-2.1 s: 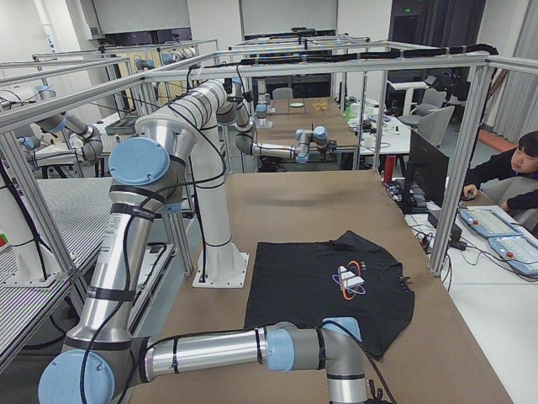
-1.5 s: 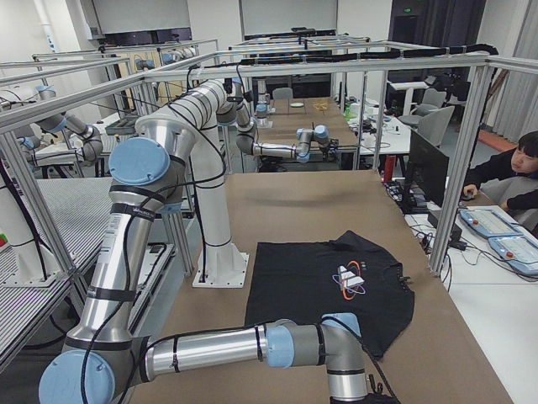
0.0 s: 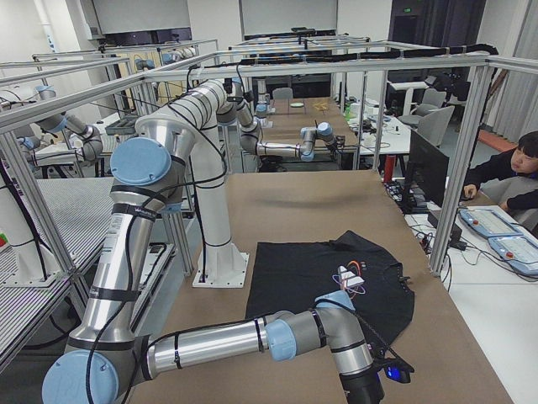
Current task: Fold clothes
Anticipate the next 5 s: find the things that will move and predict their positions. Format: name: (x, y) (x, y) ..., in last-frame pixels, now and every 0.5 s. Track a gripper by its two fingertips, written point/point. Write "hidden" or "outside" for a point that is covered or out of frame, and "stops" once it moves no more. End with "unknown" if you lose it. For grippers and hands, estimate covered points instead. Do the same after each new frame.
left gripper: (344, 168)/(340, 169) (350, 175)/(346, 176) (355, 186)/(351, 187) (360, 206)/(357, 208) (361, 222)/(358, 223) (357, 227)/(355, 228) (354, 229)/(351, 230) stops
right gripper: outside outside (424, 395)/(413, 394) (400, 372)/(397, 368) (383, 358)/(386, 353) (380, 357)/(382, 352) (380, 357)/(382, 352) (380, 359)/(383, 354) (381, 366)/(383, 361) stops

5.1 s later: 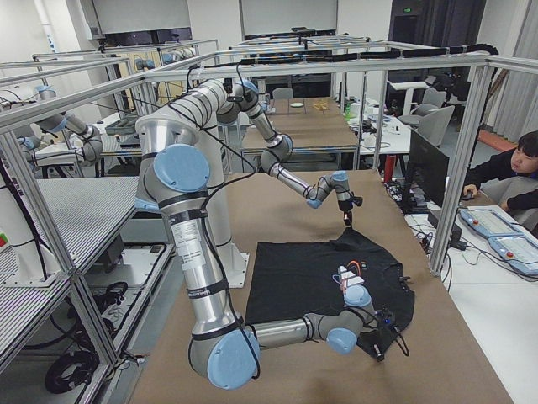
left gripper: (351, 227)/(348, 227) (352, 224)/(349, 224) (353, 221)/(351, 221) (355, 221)/(352, 221) (357, 221)/(354, 221) (358, 230)/(355, 230) (359, 243)/(355, 243) (350, 244)/(346, 245) (338, 243)/(335, 244) (314, 242)/(310, 243) (288, 241)/(284, 242)
right gripper: (380, 361)/(382, 359) (375, 333)/(377, 332) (370, 307)/(372, 305) (366, 295)/(369, 294) (363, 284)/(366, 282) (364, 284)/(366, 282) (366, 289)/(369, 286) (352, 292)/(355, 289) (335, 294)/(338, 291) (308, 303)/(311, 300) (280, 313)/(283, 309)

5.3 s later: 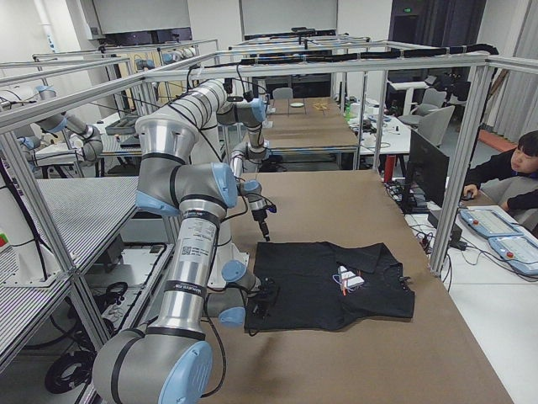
black printed T-shirt: (328, 285) (328, 285) (328, 285) (328, 285) (328, 285) (328, 285) (328, 285) (329, 284) (327, 280) (325, 275) (323, 269)
left gripper: (270, 240)/(266, 242) (265, 242)/(261, 242) (262, 242)/(259, 243) (260, 243)/(257, 244) (259, 243)/(256, 244) (258, 243)/(256, 243) (261, 241)/(258, 241) (264, 237)/(262, 237) (266, 228)/(263, 228) (267, 216)/(264, 216) (267, 203)/(265, 203)
right gripper: (260, 320)/(263, 316) (260, 320)/(263, 316) (260, 320)/(263, 316) (259, 321)/(263, 317) (252, 329)/(255, 325) (242, 337)/(246, 333) (242, 329)/(246, 326) (245, 321)/(247, 319) (247, 308)/(249, 307) (249, 294)/(251, 292) (250, 279)/(253, 278)

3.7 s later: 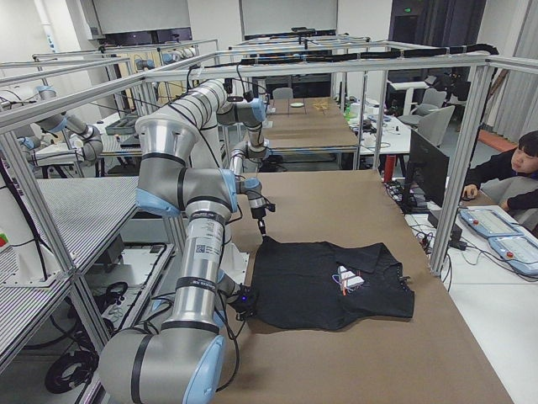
black printed T-shirt: (329, 284) (326, 278) (324, 273) (322, 267) (320, 273) (317, 280) (321, 279) (326, 278) (330, 277) (331, 280) (332, 281)
left gripper: (266, 236)/(263, 236) (266, 223)/(264, 223) (267, 211)/(264, 211) (267, 199)/(265, 199) (288, 203)/(286, 203) (311, 209)/(309, 209) (329, 215)/(326, 215) (347, 220)/(344, 221) (364, 226)/(362, 227) (365, 226)/(362, 227) (349, 227)/(346, 229)
right gripper: (245, 317)/(248, 316) (247, 303)/(250, 301) (249, 288)/(252, 287) (251, 274)/(254, 272) (267, 283)/(269, 281) (284, 294)/(286, 291) (302, 300)/(304, 298) (320, 306)/(322, 304) (338, 312)/(341, 310) (346, 313)/(348, 311) (349, 314)/(351, 311)

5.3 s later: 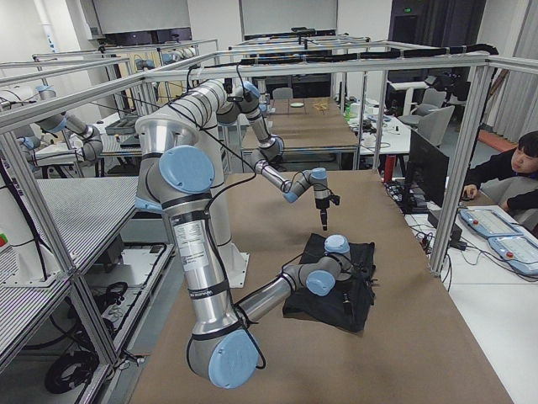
black printed T-shirt: (332, 281) (332, 281) (332, 281) (336, 280) (340, 279) (352, 280) (363, 280) stops
left gripper: (326, 230)/(324, 231) (319, 232)/(316, 233) (313, 235)/(310, 235) (325, 233)/(322, 233) (337, 232)/(334, 232) (361, 237)/(359, 237) (385, 242)/(382, 242) (384, 227)/(381, 228) (382, 221)/(378, 222) stops

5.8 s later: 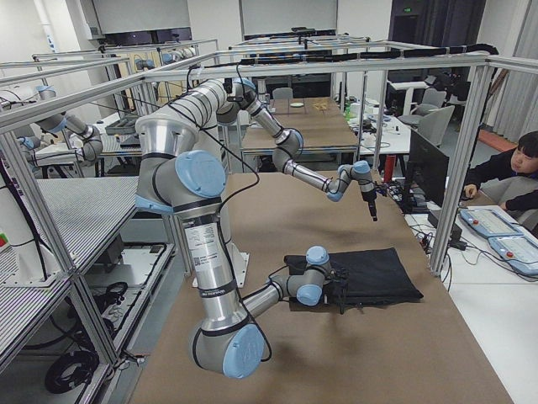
right gripper: (324, 304)/(328, 302) (324, 303)/(328, 301) (324, 301)/(327, 300) (321, 300)/(324, 298) (303, 296)/(307, 294) (301, 295)/(304, 294) (299, 295)/(302, 294) (298, 294)/(301, 293) (296, 294)/(300, 293) (294, 299)/(297, 297) (293, 301)/(296, 300)

